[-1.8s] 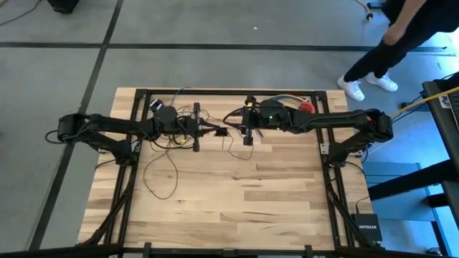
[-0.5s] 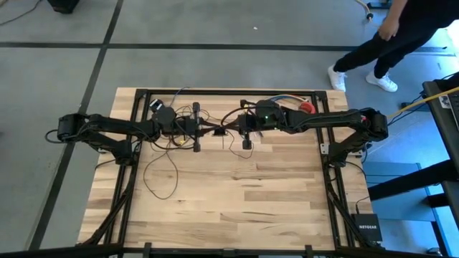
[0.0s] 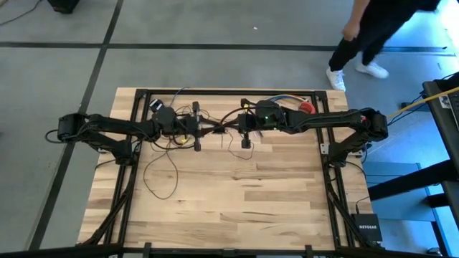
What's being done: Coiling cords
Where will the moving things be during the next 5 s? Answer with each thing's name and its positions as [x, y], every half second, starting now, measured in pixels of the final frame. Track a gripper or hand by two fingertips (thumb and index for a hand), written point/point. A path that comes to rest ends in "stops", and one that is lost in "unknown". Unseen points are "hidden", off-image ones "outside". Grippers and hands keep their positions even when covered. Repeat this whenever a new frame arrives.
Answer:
black power adapter: [219, 129] [220, 120] [221, 111] [222, 104] [222, 103] [221, 105] [220, 108] [222, 111] [221, 110] [219, 105] [216, 103]
human hand on the left: [344, 36]/[347, 41] [351, 27]/[355, 32] [363, 13]/[366, 16] [372, 11]/[375, 15] [368, 10]/[372, 14] outside [340, 6]/[336, 11] [361, 28]/[361, 33] [384, 58]/[388, 64] outside outside
robot's left gripper: [220, 124]/[220, 127] [214, 117]/[216, 126] [211, 118]/[212, 127] [214, 119]/[215, 127] [220, 114]/[222, 121] [221, 117]/[221, 117] [215, 111]/[215, 111] [208, 104]/[208, 104] [200, 97]/[201, 97] [213, 110]/[213, 110] [226, 121]/[226, 121]
robot's right gripper: [224, 125]/[224, 125] [226, 118]/[226, 118] [228, 110]/[228, 109] [230, 100]/[230, 100] [229, 102]/[229, 102] [229, 103]/[229, 103] [226, 106]/[226, 106] [229, 110]/[229, 110] [229, 110]/[229, 110] [226, 103]/[226, 103] [223, 102]/[223, 102]

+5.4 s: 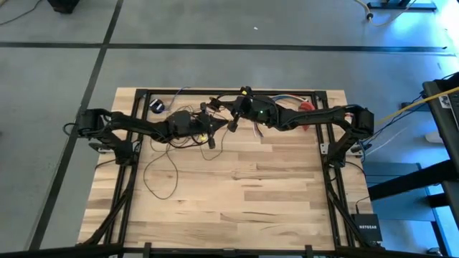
black power adapter: [214, 104] [214, 106] [214, 106] [214, 106] [213, 108] [213, 108] [212, 108] [213, 107] [211, 114] [209, 119] [211, 119]
robot's left gripper: [229, 121]/[229, 121] [221, 126]/[221, 127] [209, 118]/[210, 127] [210, 121]/[210, 132] [208, 128]/[207, 138] [204, 120]/[205, 130] [205, 120]/[205, 129] [204, 144]/[201, 152] [199, 143]/[198, 150] [196, 130]/[197, 137] [189, 111]/[192, 118]
robot's right gripper: [221, 104]/[221, 104] [221, 105]/[221, 105] [221, 105]/[221, 104] [221, 105]/[221, 104] [221, 106]/[221, 106] [220, 107]/[220, 107] [220, 107]/[220, 107] [221, 104]/[221, 104] [218, 111]/[218, 111] [217, 116]/[217, 116] [218, 116]/[218, 116]

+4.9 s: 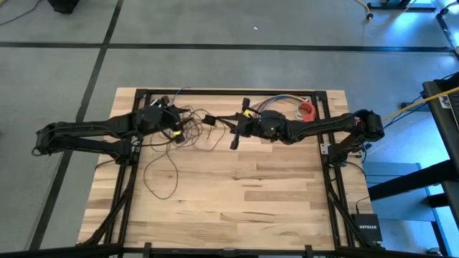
black power adapter: [209, 120] [215, 112] [216, 110] [216, 109] [214, 111] stops
robot's left gripper: [190, 111]/[193, 118] [185, 118]/[187, 125] [208, 130]/[209, 137] [223, 131]/[224, 137] [223, 126]/[223, 127] [218, 119]/[218, 119] [213, 115]/[213, 116] [206, 113]/[206, 113] [197, 107]/[197, 107] [201, 113]/[201, 113] [204, 120]/[206, 124]
robot's right gripper: [217, 117]/[217, 117] [223, 110]/[223, 110] [223, 107]/[224, 107] [223, 107]/[224, 107] [221, 109]/[222, 109] stops

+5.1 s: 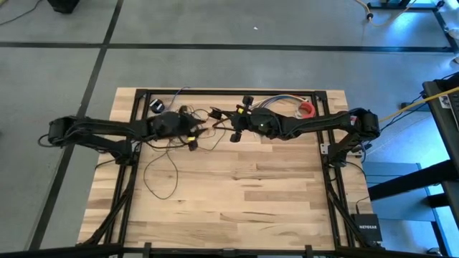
robot's left gripper: [206, 122]/[207, 128] [215, 129]/[217, 136] [217, 132]/[217, 132] [211, 125]/[211, 125] [200, 111]/[200, 111] [203, 112]/[204, 112] [209, 122]/[209, 122] [203, 125]/[204, 130] [206, 125]/[208, 130] [208, 124]/[209, 126] [199, 109]/[199, 109]

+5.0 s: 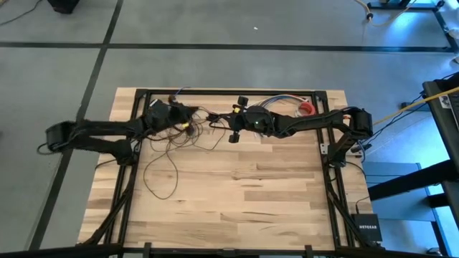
black power adapter: [213, 118] [209, 114] [202, 112] [198, 109] stops
robot's left gripper: [199, 109]/[199, 109] [201, 114]/[201, 114] [210, 121]/[210, 122] [211, 123]/[211, 123] [210, 125]/[210, 125] [212, 124]/[213, 130] [202, 124]/[203, 132] [188, 124]/[188, 132] [185, 119]/[186, 126] [177, 111]/[179, 118] [173, 92]/[177, 98]
robot's right gripper: [220, 115]/[220, 115] [221, 110]/[221, 110] [211, 109]/[211, 109] [204, 107]/[204, 107] stops

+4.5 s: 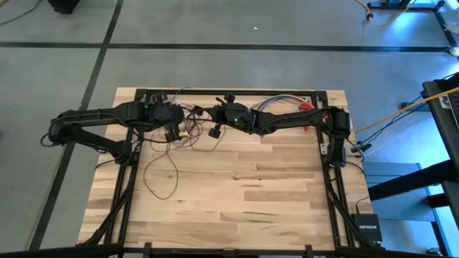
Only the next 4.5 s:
black power adapter: [198, 111] [198, 111] [198, 111] [197, 114] [196, 118] [196, 127] [195, 137] [196, 136] [198, 137] [205, 140]
robot's left gripper: [176, 109]/[178, 117] [175, 94]/[178, 101] [183, 119]/[186, 127] [180, 116]/[183, 124] [182, 117]/[184, 124] [186, 122]/[187, 130] [191, 128]/[192, 134] [193, 132]/[193, 132] [192, 132]/[192, 132] [202, 136]/[202, 137]
robot's right gripper: [206, 109]/[206, 109] [206, 109]/[206, 109] [206, 109]/[206, 109] [205, 112]/[205, 112] [204, 114]/[204, 114] [203, 127]/[203, 127] [202, 135]/[202, 135] [203, 133]/[203, 132] [207, 133]/[207, 129] [218, 140]/[217, 133]

